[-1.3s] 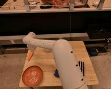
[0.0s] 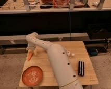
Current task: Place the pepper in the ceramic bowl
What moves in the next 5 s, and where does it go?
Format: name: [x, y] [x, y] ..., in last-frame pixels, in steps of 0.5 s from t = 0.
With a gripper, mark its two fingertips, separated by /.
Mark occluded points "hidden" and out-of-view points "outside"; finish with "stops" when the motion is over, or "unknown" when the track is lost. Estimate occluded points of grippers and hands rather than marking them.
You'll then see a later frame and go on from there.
orange pepper: [31, 55] [30, 55] [30, 56] [30, 55] [30, 55] [30, 56] [30, 56] [30, 55] [32, 54] [33, 55] [34, 56]
robot's right gripper: [35, 56]/[27, 52] [34, 56]/[28, 53] [34, 56]/[27, 53] [36, 57]/[28, 53] [34, 56]/[31, 54] [32, 55]/[32, 54] [33, 55]/[32, 55] [34, 54]/[33, 53] [35, 53]/[35, 53] [36, 54]/[36, 54] [37, 55]/[37, 55]

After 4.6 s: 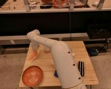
orange pepper: [33, 55] [34, 56] [34, 57] [34, 59] [34, 61] [34, 63] [34, 65] [34, 67] [34, 69] [33, 70] [33, 71]
robot's right gripper: [36, 54]/[36, 54] [37, 55]/[37, 55] [38, 56]/[37, 56] [37, 57]/[37, 57] [37, 59]/[37, 59] [37, 60]/[36, 60] [37, 63]/[36, 63] [37, 66]/[36, 65] [37, 67]/[36, 67] [38, 68]/[35, 67] [41, 69]/[31, 67]

